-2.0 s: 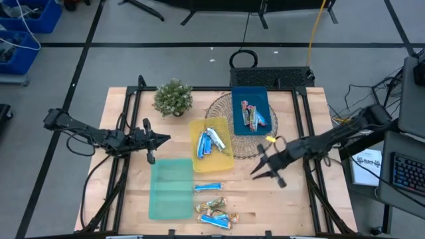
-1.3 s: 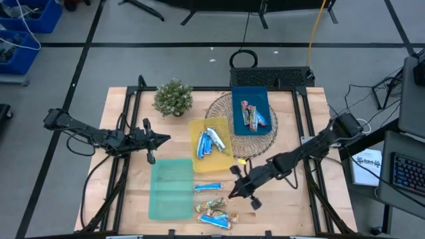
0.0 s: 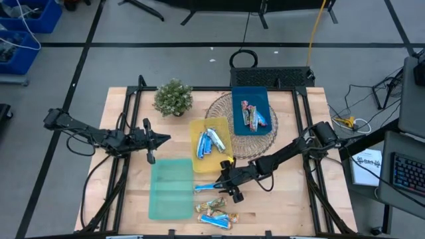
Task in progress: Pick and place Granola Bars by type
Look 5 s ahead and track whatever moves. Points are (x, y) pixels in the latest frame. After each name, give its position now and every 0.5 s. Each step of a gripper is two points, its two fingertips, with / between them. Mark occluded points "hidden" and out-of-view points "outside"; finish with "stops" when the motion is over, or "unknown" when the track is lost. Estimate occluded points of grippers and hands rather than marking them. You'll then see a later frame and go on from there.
blue granola bar: (208, 187) (208, 187) (208, 188) (210, 190) (210, 195) stops
robot's right gripper: (219, 191)/(216, 182) (220, 189)/(218, 183) (219, 187)/(219, 184) (221, 191)/(221, 191) (219, 192)/(219, 192) (219, 197)/(217, 192) (218, 199)/(215, 190) (221, 198)/(219, 190) (225, 200)/(223, 193) stops

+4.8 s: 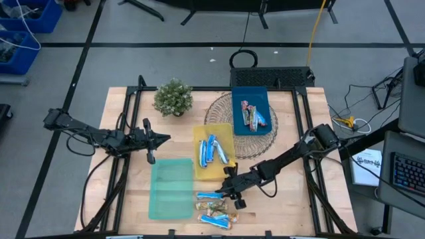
yellow tray: (214, 151) (214, 151) (216, 149) (217, 150) (217, 151) (216, 151) (215, 152) (214, 152) (213, 151) (210, 147) (208, 144)
robot's right gripper: (223, 196)/(221, 191) (222, 199)/(221, 196) (221, 200)/(221, 200) (224, 193)/(224, 193) (223, 203)/(223, 203) (224, 198)/(224, 198) (226, 194)/(226, 194) (223, 197)/(223, 197) (231, 206)/(231, 206) (225, 198)/(225, 198) (217, 194)/(217, 194)

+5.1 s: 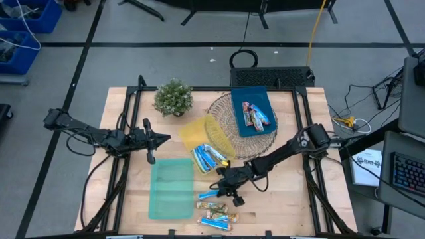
blue granola bar: (212, 193) (213, 193) (216, 190) (223, 189) (230, 188) (236, 186) (240, 183) (239, 182) (236, 183) (225, 184) (217, 185)
robot's right gripper: (217, 196)/(217, 196) (223, 192)/(223, 192) (236, 190)/(236, 190) (221, 189)/(221, 189) (225, 186)/(225, 186) (246, 181)/(246, 181) (240, 184)/(239, 179) (241, 183)/(240, 175) (239, 181)/(239, 181) (223, 188)/(223, 188) (214, 185)/(214, 185)

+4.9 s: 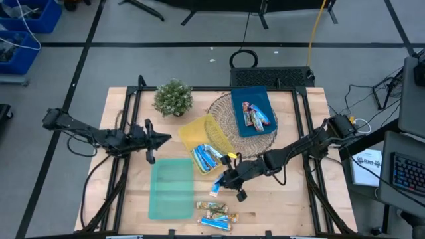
blue granola bar: (217, 185) (215, 183) (213, 180) (212, 178) (214, 181) (214, 181) (216, 188) (215, 187) (214, 185) (213, 182) (212, 178)
robot's left gripper: (171, 136)/(172, 137) (186, 159)/(186, 161) (204, 174)/(200, 183) (205, 175)/(202, 184) (214, 182)/(211, 189) (213, 182)/(210, 190) (214, 171)/(212, 179) (211, 185)/(207, 193) (212, 183)/(209, 191) (212, 178)/(210, 186) (213, 172)/(212, 179)
robot's right gripper: (216, 185)/(216, 185) (211, 183)/(211, 183) (210, 178)/(210, 178) (210, 178)/(210, 178) (210, 179)/(210, 179) (211, 180)/(210, 179) (213, 188)/(213, 188) (213, 187)/(213, 187) (210, 182)/(210, 182) (208, 178)/(208, 178) (208, 177)/(208, 177)

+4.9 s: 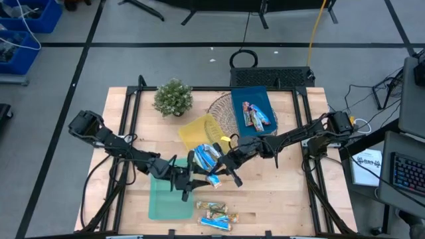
blue granola bar: (212, 178) (210, 178) (206, 179) (193, 179) (180, 179) (177, 176) (177, 175) (182, 175) (187, 176) stops
robot's left gripper: (213, 172)/(212, 180) (211, 176)/(211, 177) (207, 177)/(207, 178) (195, 174)/(195, 175) (179, 177)/(180, 178) (172, 170)/(172, 171) (175, 175)/(175, 177) (177, 172)/(176, 177) (181, 178)/(180, 183) (180, 170)/(180, 175) (167, 157)/(167, 159)
robot's right gripper: (208, 177)/(208, 177) (208, 177)/(208, 177) (212, 182)/(207, 174) (225, 174)/(219, 162) (238, 168)/(233, 157) (251, 155)/(248, 144) (250, 154)/(248, 143) (250, 155)/(247, 144) (248, 167)/(244, 157) (231, 196)/(231, 196) (227, 204)/(227, 204)

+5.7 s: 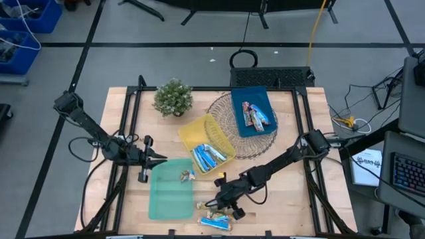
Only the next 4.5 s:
green and gold granola bar: (212, 206) (218, 203) (233, 188) (232, 186) (228, 184) (228, 183) (228, 185) (224, 189) (223, 182) (224, 174)
robot's right gripper: (218, 209)/(218, 209) (230, 203)/(230, 203) (242, 191)/(242, 191) (239, 196)/(238, 189) (234, 192)/(234, 181) (236, 188)/(236, 179) (236, 183)/(236, 182) (229, 189)/(229, 189) (228, 180)/(228, 180) (226, 171)/(226, 171)

